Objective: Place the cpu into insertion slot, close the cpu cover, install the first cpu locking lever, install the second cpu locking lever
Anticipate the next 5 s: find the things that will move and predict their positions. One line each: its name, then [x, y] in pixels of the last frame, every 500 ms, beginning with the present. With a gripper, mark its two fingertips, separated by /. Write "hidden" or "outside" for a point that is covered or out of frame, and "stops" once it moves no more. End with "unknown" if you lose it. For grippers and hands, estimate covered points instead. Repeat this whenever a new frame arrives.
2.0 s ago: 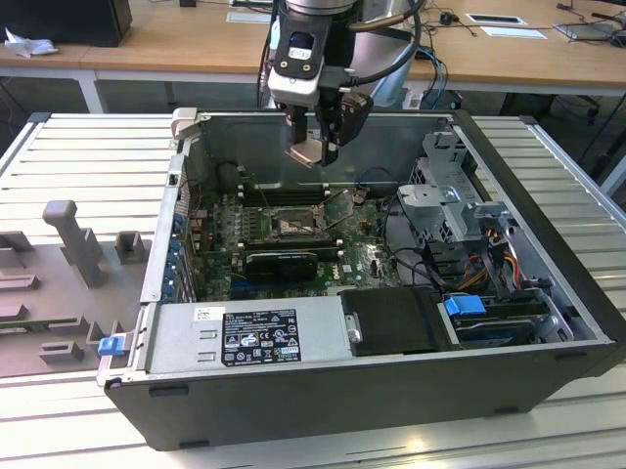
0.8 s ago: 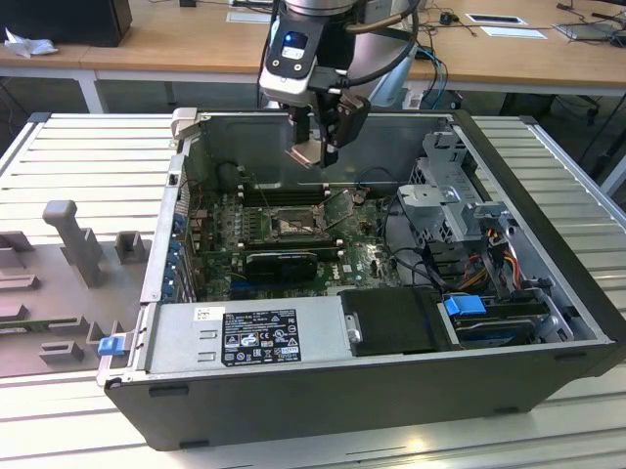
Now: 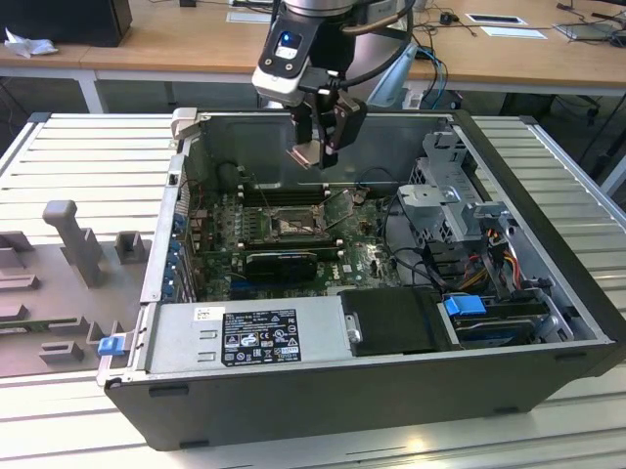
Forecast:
silver cpu chip: [311, 153] [311, 154] [312, 155] [312, 155] [312, 156] [311, 161] [311, 164] [311, 166] [311, 169] stops
gripper: [326, 167]/[306, 148] [326, 167]/[307, 148] [326, 168]/[308, 149] [325, 169]/[309, 149] [325, 171]/[311, 150] [324, 173]/[312, 152] [323, 178]/[312, 157] [322, 181]/[312, 159] [322, 183]/[312, 161] stops

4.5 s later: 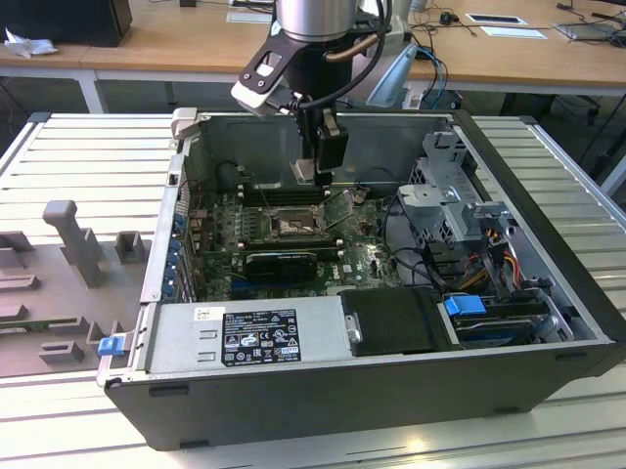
silver cpu chip: [310, 171] [310, 172] [310, 174] [310, 176] [310, 178] [310, 181] [309, 186] [308, 191] [308, 194] [307, 197] [307, 200]
gripper: [322, 185]/[312, 164] [321, 187]/[312, 166] [321, 189]/[313, 167] [320, 191]/[313, 169] [319, 193]/[313, 172] [318, 197]/[312, 175] [316, 201]/[311, 180] [315, 207]/[311, 186] [315, 210]/[311, 189] [315, 213]/[310, 192] [314, 216]/[309, 195]

